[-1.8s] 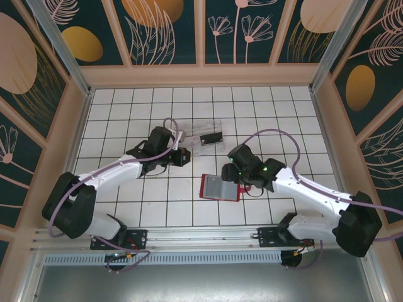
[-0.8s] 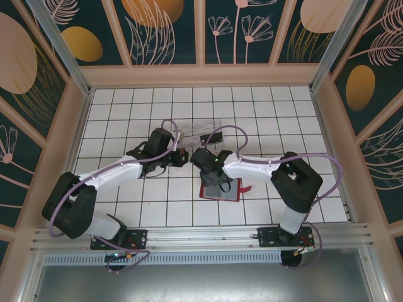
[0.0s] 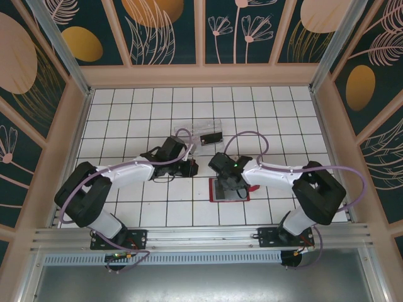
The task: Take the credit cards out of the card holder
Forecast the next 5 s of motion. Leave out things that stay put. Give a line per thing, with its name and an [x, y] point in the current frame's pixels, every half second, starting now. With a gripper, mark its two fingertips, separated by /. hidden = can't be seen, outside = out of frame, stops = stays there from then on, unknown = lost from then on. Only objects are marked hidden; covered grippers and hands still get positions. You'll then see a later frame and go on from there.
robot's left gripper: [198, 168]/[198, 168] [211, 176]/[211, 176] [221, 181]/[221, 181] [212, 177]/[212, 177] [215, 178]/[215, 178] [218, 180]/[218, 180] [209, 178]/[209, 178] [212, 178]/[212, 178] [217, 182]/[217, 182] [209, 183]/[209, 183] [207, 182]/[207, 182]
robot's right gripper: [226, 185]/[241, 182] [235, 182]/[251, 181] [233, 182]/[248, 182] [220, 189]/[236, 186] [230, 187]/[246, 185] [231, 186]/[246, 186] [218, 186]/[234, 184] [224, 187]/[239, 185] [234, 188]/[249, 188] [218, 190]/[234, 187] [221, 192]/[236, 189]

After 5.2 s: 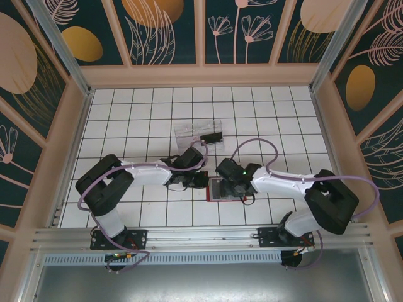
robot's left gripper: [207, 182]/[207, 182] [218, 179]/[218, 179] [220, 185]/[220, 185] [220, 184]/[220, 184] [227, 180]/[227, 180] [239, 182]/[239, 182] [220, 177]/[220, 177] [213, 185]/[213, 185] stops
robot's right gripper: [226, 192]/[241, 190] [231, 192]/[242, 191] [232, 187]/[245, 187] [237, 177]/[250, 179] [238, 176]/[252, 180] [250, 171]/[264, 175] [233, 178]/[242, 180] [225, 183]/[229, 184] [225, 189]/[228, 189] stops

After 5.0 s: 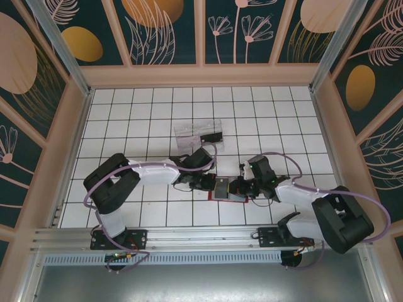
black credit card: [222, 188] [225, 188] [225, 188] [225, 188] [226, 188] [232, 184] [237, 168] [229, 149] hidden [210, 140] [209, 139]
robot's left gripper: [214, 186]/[214, 186] [214, 186]/[214, 186] [214, 186]/[214, 186] [214, 186]/[214, 186] [214, 186]/[214, 186] [214, 186]/[214, 186] [210, 177]/[210, 177] [200, 155]/[200, 155] [173, 146]/[173, 146] [162, 142]/[162, 142] [161, 141]/[161, 141]
robot's right gripper: [228, 190]/[228, 191] [232, 190]/[232, 190] [231, 190]/[234, 191] [228, 190]/[231, 191] [230, 192]/[231, 192] [238, 189]/[238, 189] [243, 174]/[243, 174] [235, 149]/[236, 148] [222, 147]/[222, 147] [222, 140]/[222, 140] [216, 133]/[216, 133]

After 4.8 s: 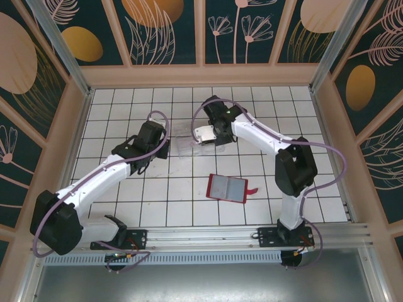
robot's left gripper: [161, 141]/[161, 141] [161, 141]/[161, 141] [161, 141]/[161, 141] [161, 141]/[161, 141] [162, 142]/[162, 142] [180, 148]/[180, 148] [188, 147]/[188, 147] [188, 147]/[188, 147] [190, 147]/[190, 147] [199, 150]/[199, 150] [199, 151]/[200, 151]
robot's right gripper: [217, 136]/[217, 135] [215, 134]/[215, 134] [213, 136]/[213, 136] [213, 132]/[212, 127] [212, 122]/[212, 116] [211, 138]/[216, 134] [210, 177]/[221, 173] [214, 183]/[227, 179] [219, 186]/[232, 182] [233, 189]/[245, 188] [226, 188]/[230, 188]

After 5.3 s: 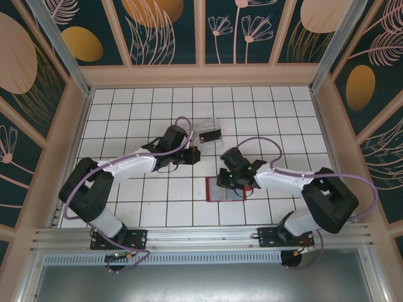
red card holder: [226, 189] [226, 189] [229, 190] [233, 191] [232, 191] [226, 188] [219, 182] stops
pale pink credit card: hidden hidden hidden [226, 191] [224, 191] [218, 188] [211, 181] stops
robot's left gripper: [200, 155]/[200, 155] [205, 169]/[205, 169] [201, 171]/[201, 171] [202, 172]/[202, 172] [222, 182]/[222, 182] [216, 181]/[216, 181] [209, 176]/[209, 176] [208, 183]/[208, 183] [208, 183]/[208, 183] [205, 172]/[206, 172] [205, 173]/[205, 173]
robot's right gripper: [219, 182]/[222, 183] [217, 182]/[229, 181] [212, 188]/[226, 186] [227, 189]/[234, 189] [231, 188]/[237, 189] [224, 182]/[226, 183] [219, 176]/[220, 176] [224, 177]/[225, 177] [234, 173]/[239, 174] [217, 173]/[220, 174] [219, 180]/[222, 181]

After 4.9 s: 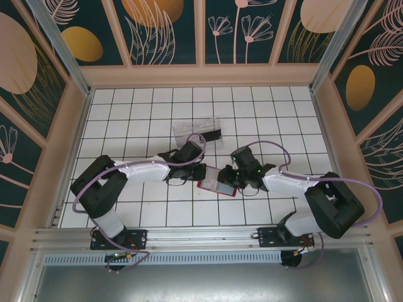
pale pink credit card: [212, 179] [212, 179] [212, 179] [212, 179] [212, 179] [212, 179] [212, 180] [212, 180] [213, 179] [216, 179] [228, 179]
robot's right gripper: [219, 179]/[222, 180] [218, 180]/[221, 181] [216, 180]/[219, 181] [216, 180]/[218, 181] [217, 182]/[218, 183] [216, 180]/[218, 181] [217, 183]/[219, 184] [216, 182]/[218, 183] [215, 178]/[216, 179] [220, 180]/[220, 180] [231, 180]/[231, 180]

